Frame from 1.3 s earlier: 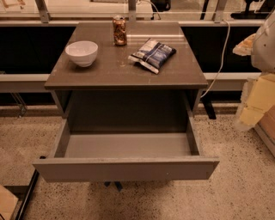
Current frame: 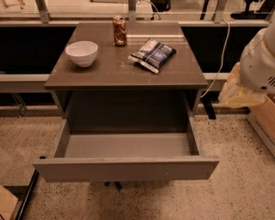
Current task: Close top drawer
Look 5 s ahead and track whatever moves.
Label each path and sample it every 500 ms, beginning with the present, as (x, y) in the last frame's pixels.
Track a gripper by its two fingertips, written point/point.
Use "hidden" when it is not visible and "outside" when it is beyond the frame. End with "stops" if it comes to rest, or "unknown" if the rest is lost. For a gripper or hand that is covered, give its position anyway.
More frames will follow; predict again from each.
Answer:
gray top drawer: (127, 137) (127, 137) (127, 137) (127, 137) (127, 137) (127, 137) (127, 134) (127, 131) (127, 125) (127, 117) (127, 110)
robot gripper with yellow fingers: (220, 98)/(223, 105) (210, 119)/(213, 126) (198, 149)/(201, 155) (196, 158)/(199, 164) (188, 166)/(191, 172) (183, 173)/(187, 179) (181, 174)/(185, 180) (179, 168)/(182, 173) (177, 165)/(180, 171) (172, 148)/(174, 153) (171, 144)/(173, 149)

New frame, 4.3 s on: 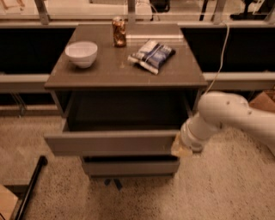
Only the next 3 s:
gray top drawer: (127, 120) (127, 112) (127, 110) (127, 110) (127, 110) (127, 107) (127, 103)
robot gripper with yellow fingers: (172, 150)/(174, 154) (171, 146)/(173, 150) (168, 137)/(171, 141) (166, 129)/(168, 133) (166, 130)/(168, 134) (168, 120)/(170, 144) (169, 111)/(172, 154)

